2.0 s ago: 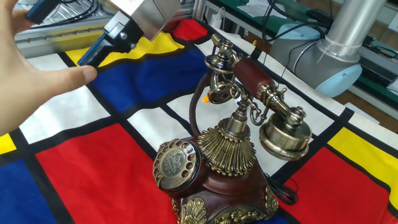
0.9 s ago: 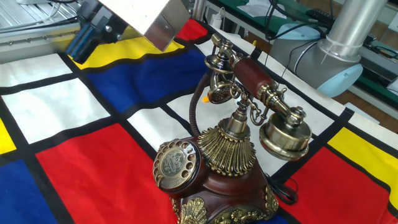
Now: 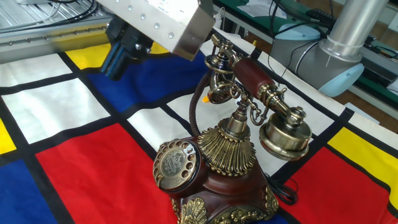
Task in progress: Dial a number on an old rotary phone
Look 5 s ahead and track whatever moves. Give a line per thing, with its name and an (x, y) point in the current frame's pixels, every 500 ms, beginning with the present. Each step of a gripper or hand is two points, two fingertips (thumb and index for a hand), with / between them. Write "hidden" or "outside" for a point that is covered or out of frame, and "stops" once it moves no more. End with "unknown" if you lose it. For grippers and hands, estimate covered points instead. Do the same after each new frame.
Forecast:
wooden stick: hidden hidden hidden hidden hidden (66, 67) (74, 65) (87, 51) (95, 50) (92, 47) (91, 47)
robot gripper: (105, 72)/(113, 78) (102, 66)/(111, 72) (116, 65)/(124, 70) (106, 55)/(114, 60) (95, 55)/(104, 61) (85, 54)/(94, 61) (80, 52)/(102, 66) (77, 53)/(100, 66) (78, 54)/(99, 67) (79, 55)/(94, 65) (78, 54)/(92, 64)
human hand: outside outside outside outside outside (53, 96)/(74, 89) (59, 94)/(80, 83) (70, 78)/(94, 58) (77, 80)/(101, 68) (75, 75)/(104, 67) (74, 75)/(103, 65)

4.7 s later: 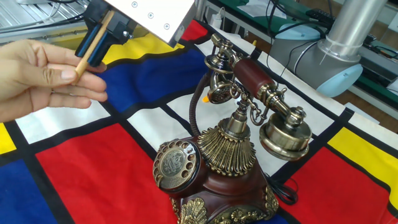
wooden stick: (91, 47) (90, 46) (89, 45) (89, 45) (109, 47) (137, 40) (152, 30) (157, 27) (165, 27) (150, 38) (104, 62)
robot gripper: (79, 55)/(93, 64) (77, 54)/(91, 64) (75, 53)/(90, 63) (75, 53)/(89, 63) (98, 54)/(110, 61) (128, 48)/(140, 54) (144, 39)/(156, 44) (149, 37)/(161, 41) (158, 37)/(169, 41) (143, 47)/(155, 50) (99, 70)/(111, 71)
human hand: (75, 75)/(104, 67) (74, 75)/(101, 64) (73, 75)/(98, 61) (44, 56)/(79, 60) outside outside outside outside outside outside outside

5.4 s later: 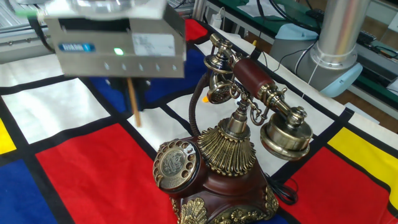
wooden stick: (133, 99) (143, 101) (154, 102) (157, 101) (160, 101) (149, 112) (158, 124) (159, 126) (162, 127) (166, 128) (171, 129)
robot gripper: (129, 110)/(142, 109) (140, 113)/(153, 111) (152, 116)/(164, 114) (155, 115)/(167, 112) (158, 113)/(170, 110) (149, 123)/(160, 118) (158, 136)/(170, 130) (159, 138)/(171, 133) (162, 140)/(174, 134) (167, 141)/(179, 136) (172, 142)/(184, 137)

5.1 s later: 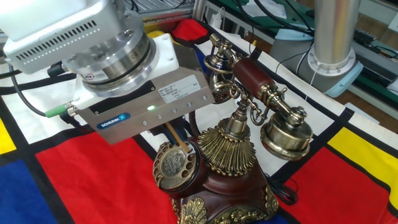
wooden stick: (172, 129) (171, 128) (171, 128) (172, 129) (173, 130) (174, 132) (174, 133) (173, 134) (173, 137) (173, 140) (172, 142)
robot gripper: (173, 142)/(185, 137) (173, 142)/(184, 136) (173, 142)/(184, 135) (174, 143)/(185, 136) (175, 144)/(186, 137) (176, 145)/(187, 139) (177, 147)/(188, 141) (177, 148)/(188, 142) (176, 150)/(188, 144) (176, 153)/(187, 146) (176, 155)/(187, 148)

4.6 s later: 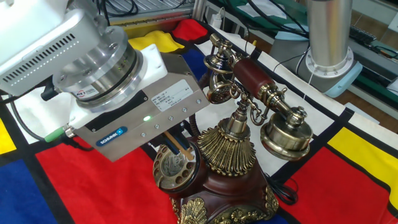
wooden stick: (173, 140) (172, 143) (171, 146) (170, 149) (168, 151) (167, 153) (165, 156) (163, 159) (162, 161) (159, 164) (157, 166)
robot gripper: (176, 153)/(187, 146) (175, 156)/(187, 148) (174, 159)/(186, 152) (173, 163)/(184, 155) (172, 165)/(183, 158) (171, 166)/(182, 159) (169, 169)/(180, 162) (167, 172)/(178, 164) (165, 174)/(176, 167) (162, 176)/(174, 169) (160, 178)/(171, 171)

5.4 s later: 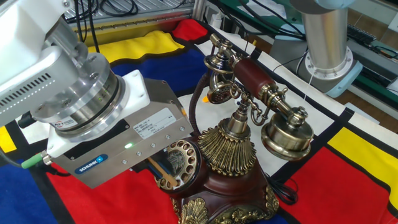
wooden stick: (156, 166) (151, 167) (148, 170) (145, 174) (153, 173) (164, 166) (174, 144) (178, 127) stops
robot gripper: (159, 178)/(170, 171) (155, 179)/(166, 172) (152, 182)/(163, 175) (148, 185)/(159, 179) (157, 184)/(168, 177) (166, 176)/(178, 169) (175, 154)/(187, 148) (178, 137)/(190, 132) stops

